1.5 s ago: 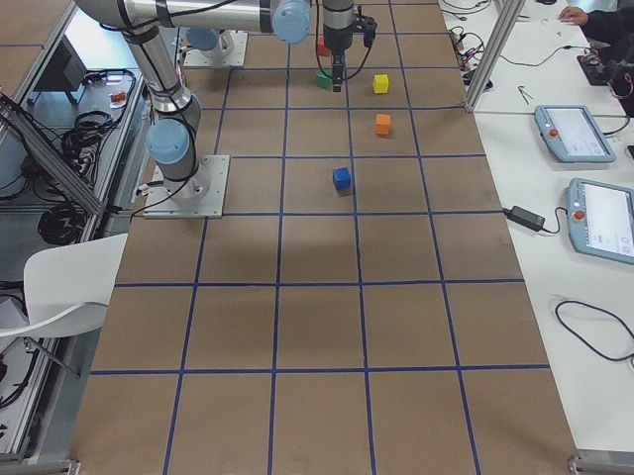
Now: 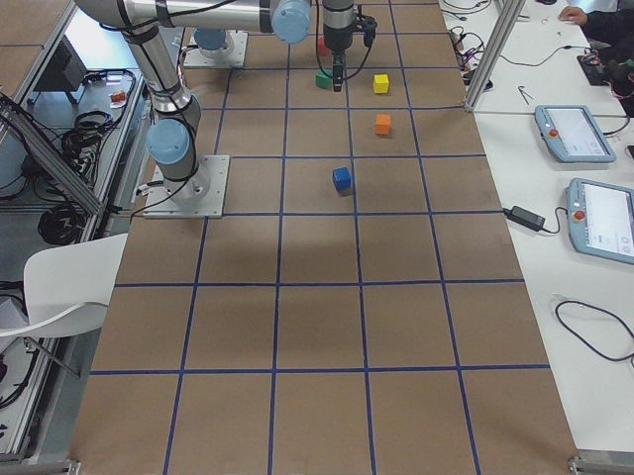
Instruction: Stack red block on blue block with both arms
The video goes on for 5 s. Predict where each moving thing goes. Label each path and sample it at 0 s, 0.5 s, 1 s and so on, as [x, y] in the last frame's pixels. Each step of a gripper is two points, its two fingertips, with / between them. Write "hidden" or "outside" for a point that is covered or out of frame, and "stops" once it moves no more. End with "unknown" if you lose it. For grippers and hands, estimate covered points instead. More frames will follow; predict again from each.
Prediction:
red block: [324, 47] [324, 47] [325, 47] [325, 47] [331, 61] [338, 76] [345, 92] [346, 98] stops
left gripper: [337, 92]/[337, 83] [337, 92]/[337, 83] [337, 92]/[337, 83] [337, 92]/[337, 83] [337, 92]/[337, 83] [337, 92]/[337, 83] [337, 92]/[337, 83] [336, 93]/[336, 84] [336, 95]/[336, 86] [341, 105]/[341, 95] [346, 110]/[346, 100]
right gripper: [327, 50]/[327, 43] [327, 50]/[327, 43] [328, 50]/[328, 43] [328, 50]/[328, 44] [334, 64]/[334, 58] [341, 79]/[341, 73] [348, 95]/[348, 88] [353, 89]/[353, 82] [356, 79]/[356, 71] [354, 60]/[354, 52] [353, 48]/[353, 41]

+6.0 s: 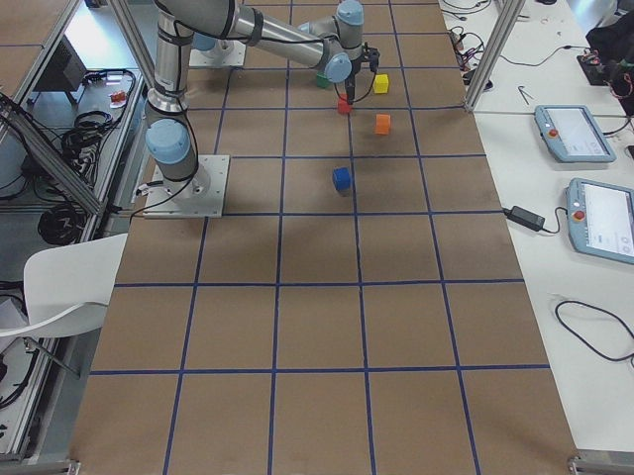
red block: [345, 103] [345, 103] [345, 103] [348, 97] [351, 91] [348, 107] [345, 122] [345, 136] [346, 148] [348, 160] [346, 163]
left gripper: [351, 105]/[350, 96] [350, 106]/[349, 98] [349, 108]/[348, 100] [352, 102]/[351, 94] [356, 96]/[355, 88] [355, 112]/[354, 104] [353, 128]/[352, 119] [353, 142]/[351, 133] [354, 154]/[352, 145] [356, 165]/[354, 156] [354, 168]/[352, 159]

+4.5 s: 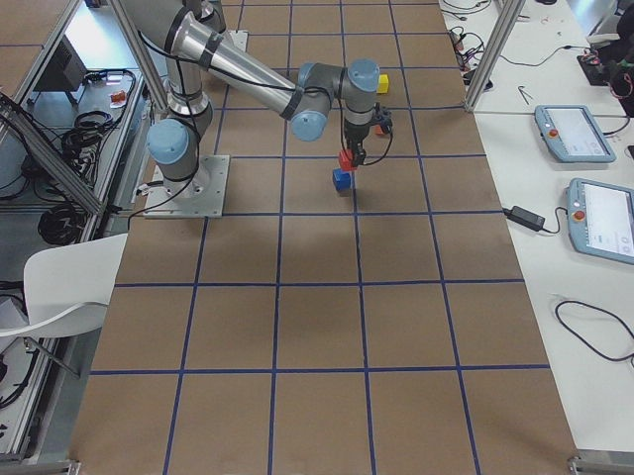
left gripper: [356, 165]/[354, 156] [354, 168]/[352, 159] [353, 170]/[351, 161] [352, 173]/[350, 163] [352, 174]/[350, 162] [352, 163]/[350, 150] [352, 140]/[351, 129] [350, 115]/[350, 106] [346, 101]/[346, 92] [342, 94]/[342, 85] [342, 93]/[342, 84]

